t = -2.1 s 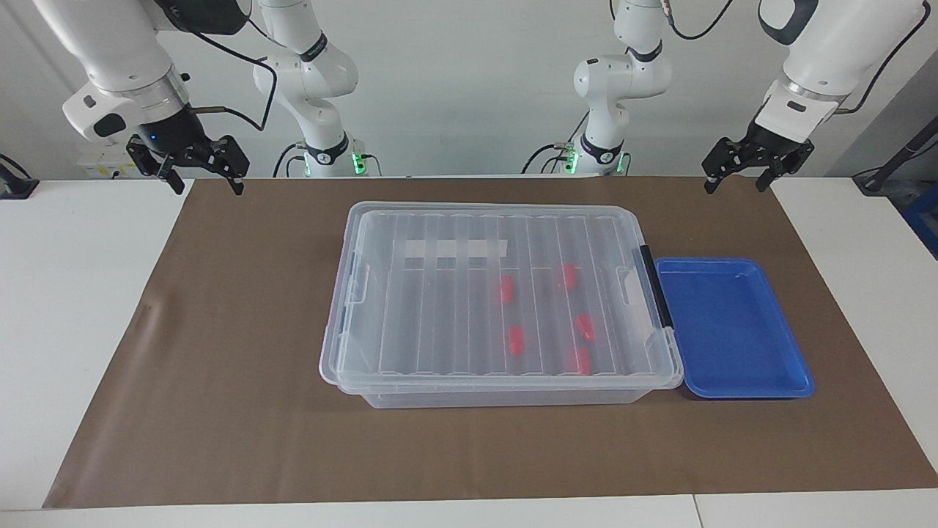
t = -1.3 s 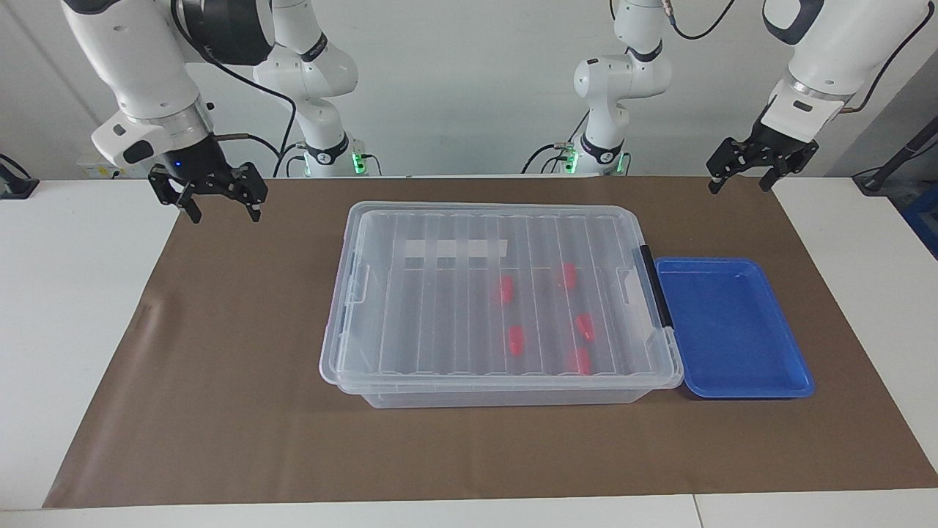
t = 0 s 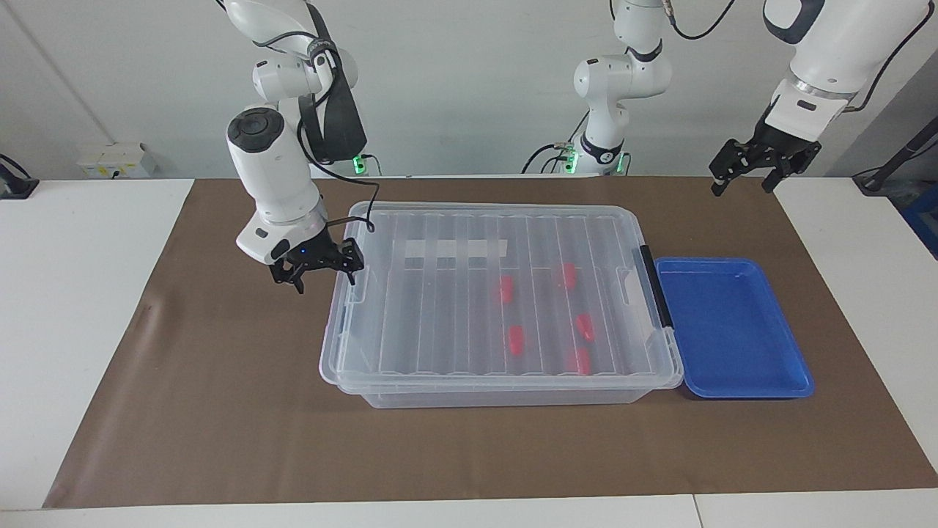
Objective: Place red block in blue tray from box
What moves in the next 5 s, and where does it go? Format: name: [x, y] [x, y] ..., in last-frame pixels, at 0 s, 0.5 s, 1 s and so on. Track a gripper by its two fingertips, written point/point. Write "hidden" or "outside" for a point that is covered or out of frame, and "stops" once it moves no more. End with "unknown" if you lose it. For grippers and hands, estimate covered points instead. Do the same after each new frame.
clear plastic box lid: [498, 293] [498, 293] [482, 293] [451, 293] [425, 293] [404, 292] [381, 290] [372, 290] stops
robot's left gripper: [720, 191]/[767, 188] [721, 192]/[768, 188] [721, 192]/[768, 188] [721, 192]/[768, 188] [723, 198]/[769, 192] [691, 217]/[735, 208] [650, 243]/[692, 231] [613, 284]/[653, 270] [601, 299]/[640, 287] [565, 313]/[602, 301] [565, 320]/[602, 309]
robot's right gripper: [304, 290]/[351, 282] [306, 289]/[353, 281] [284, 292]/[332, 286] [249, 293]/[299, 290] [227, 287]/[277, 286] [208, 282]/[259, 284] [184, 272]/[236, 275] [175, 270]/[228, 274] [173, 256]/[227, 260] [187, 208]/[240, 215] [193, 200]/[247, 205]

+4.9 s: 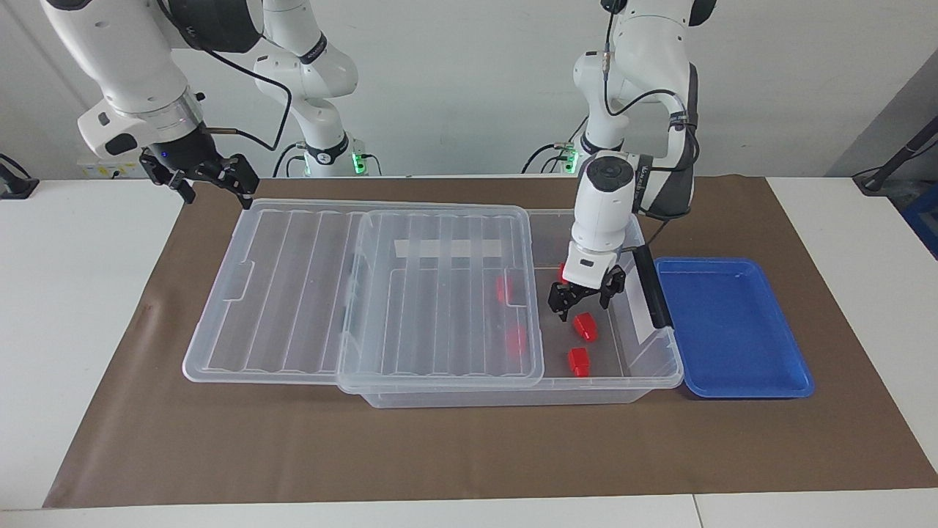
red block: [585, 326] [585, 326] [586, 327] [586, 328] [587, 330] [589, 325] [603, 303] [639, 277] [702, 261] [756, 266] [753, 294]
robot's left gripper: [565, 319]/[603, 307] [563, 326]/[600, 315] [576, 330]/[614, 320] [568, 334]/[605, 325] [569, 336]/[598, 329] [579, 331]/[592, 326] [593, 310]/[606, 303] [624, 282]/[637, 273] [690, 260]/[706, 253] [750, 256]/[768, 254] [740, 297]/[756, 296]
robot's right gripper: [193, 199]/[246, 205] [197, 205]/[249, 211] [195, 198]/[247, 203] [191, 187]/[244, 193] [191, 187]/[244, 193] [190, 187]/[243, 193] [190, 187]/[243, 193] [187, 187]/[240, 194] [185, 187]/[238, 194] [187, 192]/[239, 199] [138, 235]/[184, 233]

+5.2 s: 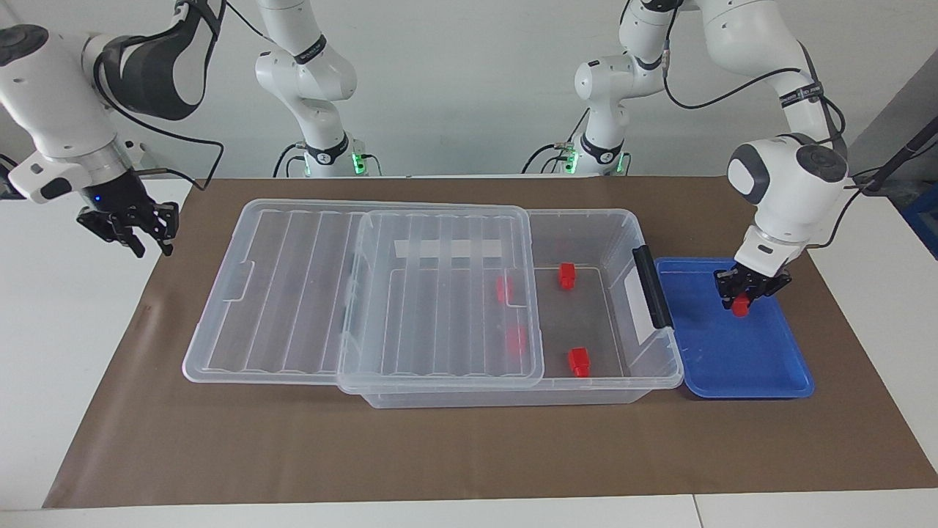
clear plastic box lid: [372, 290] [372, 290] [383, 290] [395, 290] [436, 292] [472, 292] [483, 292] [492, 292] stops
red block: [740, 305] [730, 324] [726, 327] stops
robot's left gripper: [729, 306]/[745, 305] [720, 325]/[735, 325] [717, 332]/[732, 332] [710, 331]/[743, 330] [732, 291]/[777, 290] [730, 233]/[779, 235] [734, 201]/[785, 204] [724, 202]/[774, 204] [698, 206]/[748, 208] stops
robot's right gripper: [142, 254]/[169, 252] [177, 287]/[178, 287] [200, 294]/[201, 294] [233, 302]/[233, 302] [270, 303]/[271, 303] [309, 302]/[309, 302] [318, 302]/[318, 302] [326, 301]/[326, 301] [326, 302]/[326, 302] [285, 295]/[285, 295] [237, 225]/[260, 227]

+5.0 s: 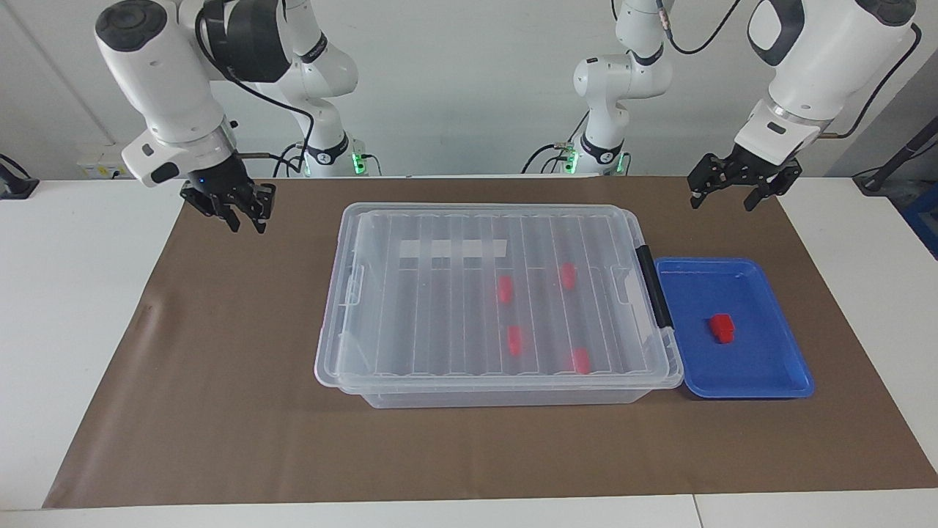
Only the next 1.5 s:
robot's right gripper: [239, 229]/[261, 230] [207, 191]/[260, 195] [197, 181]/[250, 184] [194, 181]/[247, 184]

